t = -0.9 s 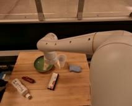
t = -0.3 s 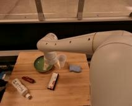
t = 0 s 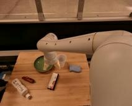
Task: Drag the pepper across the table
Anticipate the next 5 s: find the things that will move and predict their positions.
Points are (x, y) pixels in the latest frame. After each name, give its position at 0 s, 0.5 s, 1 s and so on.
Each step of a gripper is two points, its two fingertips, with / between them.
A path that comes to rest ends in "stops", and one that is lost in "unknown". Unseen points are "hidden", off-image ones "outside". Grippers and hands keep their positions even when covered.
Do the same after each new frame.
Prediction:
robot's right gripper: (48, 68)/(61, 67) (48, 68)/(61, 67) (48, 68)/(61, 67) (45, 68)/(58, 65) (31, 70)/(43, 61) (29, 71)/(41, 62) (25, 73)/(36, 64) (24, 73)/(35, 64) (22, 76)/(32, 67) (20, 78)/(30, 68) (20, 80)/(29, 70)

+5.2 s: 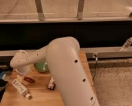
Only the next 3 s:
dark red pepper: (29, 80) (29, 80) (29, 80) (29, 79) (31, 79) (37, 78) (42, 79)
robot's right gripper: (20, 81)/(29, 71) (24, 81)/(32, 72) (26, 82)/(34, 73) (28, 79)/(31, 77) (32, 78)/(33, 77) (38, 76)/(39, 76) (44, 78)/(44, 77)

